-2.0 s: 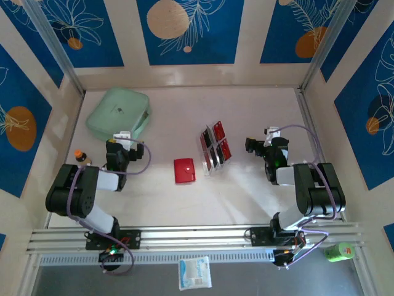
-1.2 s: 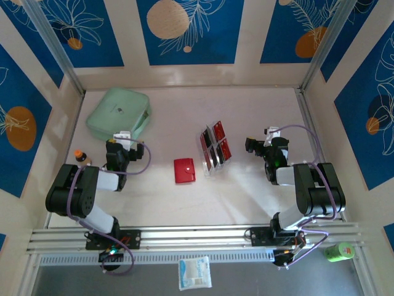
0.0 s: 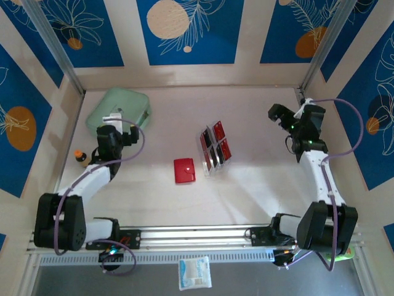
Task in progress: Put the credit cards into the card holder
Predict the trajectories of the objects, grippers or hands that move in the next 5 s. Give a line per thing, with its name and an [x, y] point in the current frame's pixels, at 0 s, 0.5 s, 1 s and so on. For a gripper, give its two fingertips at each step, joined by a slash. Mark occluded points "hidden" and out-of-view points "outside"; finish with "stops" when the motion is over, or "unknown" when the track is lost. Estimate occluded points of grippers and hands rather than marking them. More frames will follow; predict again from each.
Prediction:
clear display stand with cards: [215, 149] [215, 149] [215, 148] [215, 148] [215, 147] [214, 137] [213, 130] stops
robot's left gripper: [109, 127]/[131, 126] [117, 134]/[138, 130] [126, 141]/[146, 137] [127, 142]/[148, 138] [130, 139]/[151, 136] [131, 139]/[152, 136] [132, 140]/[153, 137] [141, 146]/[162, 143] [147, 153]/[167, 151] stops
robot's right gripper: [275, 109]/[292, 119] [218, 166]/[234, 165] [199, 188]/[216, 187] [197, 175]/[213, 175] [198, 172]/[214, 173] [199, 162]/[215, 164] [195, 150]/[210, 152] [195, 174]/[204, 176] [194, 173]/[200, 175] [193, 171]/[199, 173] [190, 168]/[195, 170]

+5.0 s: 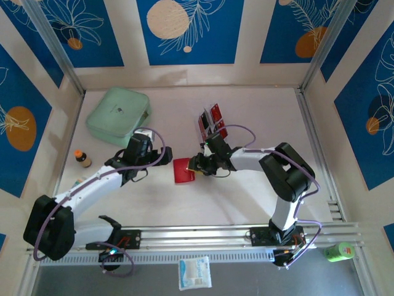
red card holder wallet: [184, 170] [182, 170] [184, 162] [185, 145] [184, 143] [183, 141] [180, 144] [177, 144] stops
robot's left gripper: [148, 154]/[168, 152] [148, 155]/[169, 153] [149, 152]/[169, 148] [170, 141]/[183, 135] [177, 134]/[183, 129] [179, 131]/[180, 131] [175, 133]/[176, 133] [172, 134]/[173, 134] stops
robot's right gripper: [190, 168]/[195, 170] [191, 170]/[192, 170] [193, 157]/[193, 157] [196, 145]/[196, 145] [195, 144]/[195, 144] [194, 142]/[194, 143] [200, 143]/[204, 146] [176, 144]/[188, 142] [173, 146]/[187, 143] [178, 146]/[183, 145] [195, 152]/[195, 152]

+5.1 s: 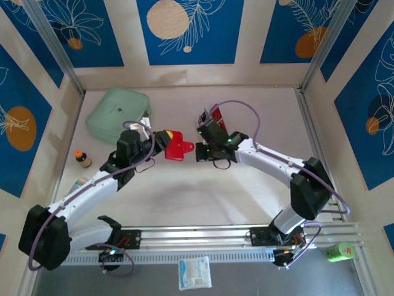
red card holder wallet: [175, 146] [178, 143] [180, 141] [182, 137] [185, 132] [188, 128] [188, 129] [189, 129] [190, 132] [192, 141] [194, 147]
robot's left gripper: [169, 135]/[170, 134] [172, 132]/[173, 132] [174, 131]/[175, 130] [175, 127]/[176, 127] [178, 122]/[179, 121] [180, 118]/[181, 117] [181, 117]/[181, 117] [181, 117]/[181, 116] [180, 128]/[182, 119] [170, 121]/[187, 116] [175, 134]/[197, 136]
robot's right gripper: [200, 154]/[201, 154] [192, 149]/[204, 150] [185, 139]/[199, 143] [193, 140]/[203, 146] [198, 135]/[204, 141] [198, 132]/[202, 137] [197, 130]/[200, 134] [197, 131]/[197, 131] [200, 138]/[200, 138] [203, 145]/[203, 145] [201, 149]/[202, 149]

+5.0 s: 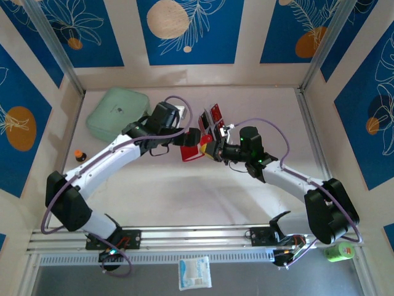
red card holder wallet: [194, 147] [195, 149] [196, 154] [194, 168] [193, 178] [192, 180] [191, 181] [190, 181] [190, 181] [193, 181] [194, 181]
robot's left gripper: [176, 134]/[197, 137] [178, 136]/[200, 143] [168, 140]/[190, 147] [159, 160]/[180, 168] [158, 168]/[178, 175] [156, 168]/[176, 176] [155, 167]/[175, 175] [155, 167]/[174, 175] [154, 167]/[174, 176] [164, 159]/[185, 166] [186, 160]/[205, 159]
robot's right gripper: [201, 149]/[202, 149] [202, 150]/[202, 150] [205, 155]/[206, 155] [206, 167]/[207, 167] [208, 180]/[208, 180] [205, 183]/[206, 183] [210, 171]/[213, 174] [200, 173]/[202, 174] [209, 181]/[209, 181] stops

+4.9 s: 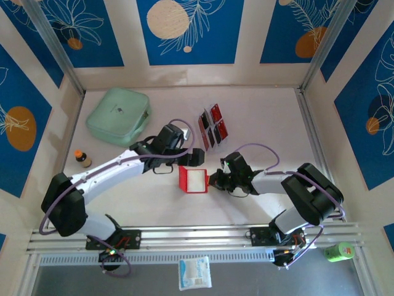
robot's left gripper: [181, 157]/[201, 158] [194, 168]/[211, 165] [180, 175]/[199, 175] [173, 174]/[193, 178] [171, 175]/[191, 180] [169, 176]/[189, 181] [169, 175]/[188, 181] [168, 175]/[188, 181] [168, 172]/[188, 177] [179, 165]/[198, 167] [188, 169]/[205, 171]
robot's right gripper: [209, 182]/[209, 182] [209, 183]/[209, 183] [209, 183]/[209, 183] [208, 178]/[208, 178] [211, 178]/[211, 178] [208, 179]/[208, 179] [198, 172]/[198, 172] [199, 176]/[200, 176] [198, 176]/[198, 176] [202, 169]/[203, 169] [203, 169]/[203, 169]

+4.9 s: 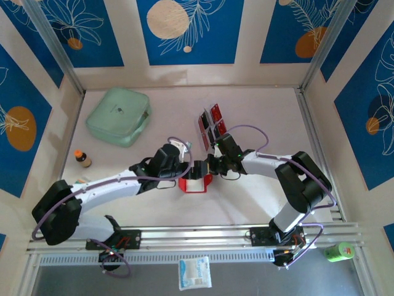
red card holder wallet: [194, 180] [191, 181] [189, 181] [186, 181] stops
robot's left gripper: [189, 166]/[207, 167] [181, 175]/[199, 177] [177, 177]/[196, 181] [173, 178]/[192, 184] [171, 178]/[190, 184] [169, 178]/[189, 184] [169, 177]/[189, 183] [166, 179]/[186, 185] [166, 179]/[186, 184] [166, 179]/[182, 183] [168, 179]/[181, 183]
robot's right gripper: [203, 169]/[203, 169] [201, 170]/[202, 170] [200, 173]/[200, 173] [198, 175]/[198, 175] [195, 176]/[196, 176] [195, 175]/[195, 175] [194, 174]/[194, 174] [191, 176]/[191, 176] [188, 176]/[188, 176] [188, 177]/[188, 177] [188, 169]/[190, 169]

